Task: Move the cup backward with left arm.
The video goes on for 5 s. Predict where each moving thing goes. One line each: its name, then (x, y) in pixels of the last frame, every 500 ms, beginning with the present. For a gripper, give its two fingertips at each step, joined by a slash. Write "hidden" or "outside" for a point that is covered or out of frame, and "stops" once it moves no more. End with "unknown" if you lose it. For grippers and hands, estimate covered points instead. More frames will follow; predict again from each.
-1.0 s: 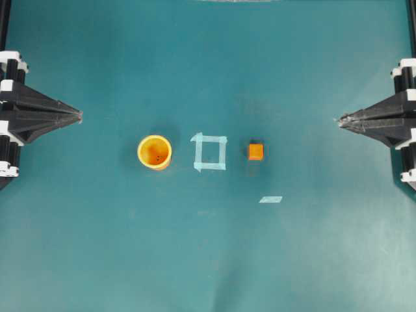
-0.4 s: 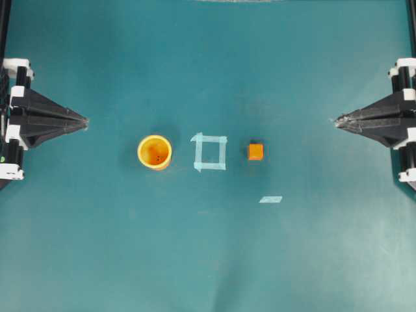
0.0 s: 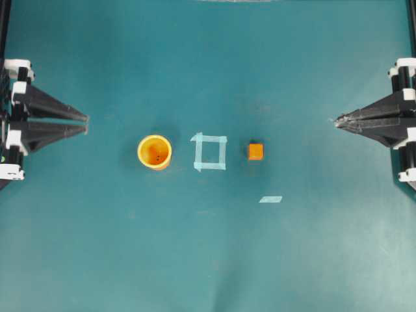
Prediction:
orange cup: (155, 153) (155, 153) (155, 153) (155, 153) (155, 153) (155, 153) (158, 157) (163, 156) (165, 135) (166, 109) (168, 82)
robot's left gripper: (86, 113)/(84, 133) (99, 114)/(97, 155) (136, 123)/(134, 168) (145, 128)/(144, 171) (135, 130)/(135, 171) (152, 131)/(153, 171) (167, 140)/(167, 179) (170, 142)/(170, 174) (172, 135)/(172, 168) (174, 98)/(179, 129) (172, 69)/(181, 98)

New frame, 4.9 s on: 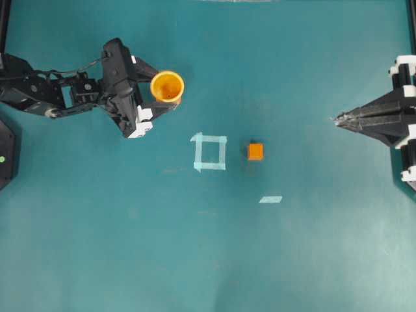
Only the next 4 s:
orange cup: (167, 88) (169, 57) (163, 33) (156, 20) stops
robot's left gripper: (170, 74)/(179, 103) (170, 39)/(183, 67) (162, 15)/(178, 40) (155, 4)/(172, 28) stops

